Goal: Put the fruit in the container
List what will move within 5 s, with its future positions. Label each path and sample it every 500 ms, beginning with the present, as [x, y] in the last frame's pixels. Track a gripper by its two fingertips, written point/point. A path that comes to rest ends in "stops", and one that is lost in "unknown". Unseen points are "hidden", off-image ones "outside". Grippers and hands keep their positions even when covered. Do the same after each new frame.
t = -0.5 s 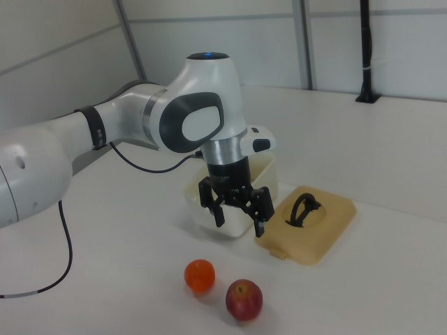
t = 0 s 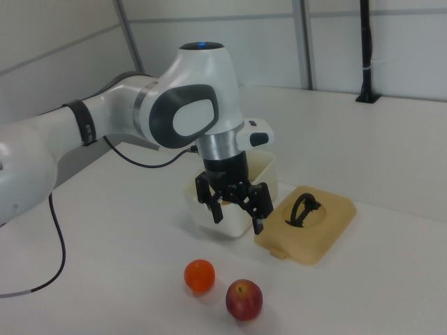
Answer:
red apple: [244, 300] [244, 300] [244, 300] [248, 285] [252, 270] [246, 229] [232, 190] [231, 201] [228, 204] stops
gripper: [259, 230]/[222, 221] [253, 256]/[217, 247] [256, 273]/[222, 264] [264, 302]/[229, 296] [262, 306]/[231, 302] [268, 237]/[238, 231] [241, 188]/[215, 184] [240, 187]/[212, 183] [212, 224]/[179, 221] [205, 265]/[171, 260] [213, 275]/[180, 275]

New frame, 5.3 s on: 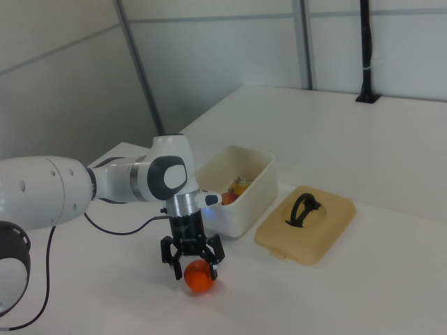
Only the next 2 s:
orange: [200, 276] [208, 239] [216, 203] [219, 190] [218, 194]
gripper: [214, 278]/[182, 278] [213, 271]/[188, 271] [219, 217]/[194, 217] [235, 185]/[213, 182] [220, 187]/[194, 181]

